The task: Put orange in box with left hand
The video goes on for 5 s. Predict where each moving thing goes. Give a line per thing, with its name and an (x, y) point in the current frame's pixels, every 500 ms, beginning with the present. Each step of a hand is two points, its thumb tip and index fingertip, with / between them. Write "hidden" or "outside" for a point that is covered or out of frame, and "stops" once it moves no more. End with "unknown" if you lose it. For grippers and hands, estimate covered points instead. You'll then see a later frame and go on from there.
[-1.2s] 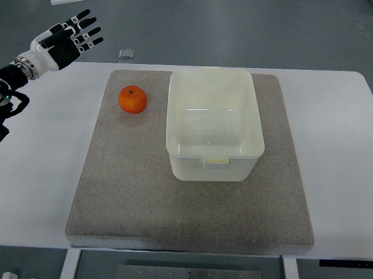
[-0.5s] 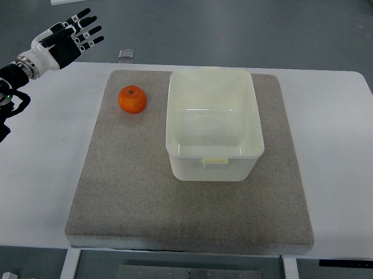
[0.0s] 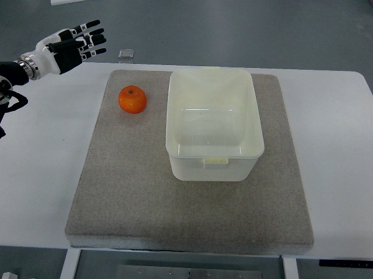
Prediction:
orange: (133, 99) (133, 99) (133, 99) (133, 99) (133, 99) (133, 99) (132, 100) (131, 96) (138, 68) (156, 47) (198, 82)
black and white robot hand: (83, 44)/(100, 22) (113, 57)/(111, 25) (123, 86)/(130, 47) (117, 99)/(133, 61) (125, 114)/(144, 79) (130, 116)/(149, 81) (130, 116)/(146, 88) (130, 111)/(144, 89) (137, 85)/(153, 61) (153, 67)/(174, 40) (191, 101)/(219, 76)

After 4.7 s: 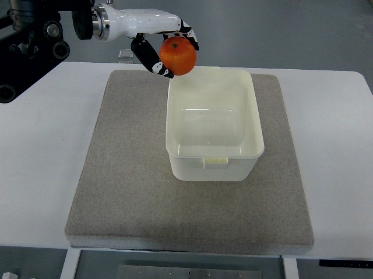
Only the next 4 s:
orange: (178, 56) (213, 101) (211, 109) (208, 147) (202, 151) stops
black and white robot hand: (173, 77)/(198, 49) (205, 120)/(234, 96) (203, 127)/(231, 106) (198, 133)/(241, 98) (214, 79)/(241, 16) (171, 34)/(157, 0) (116, 43)/(123, 18) (78, 50)/(98, 31) (73, 50)/(93, 33)

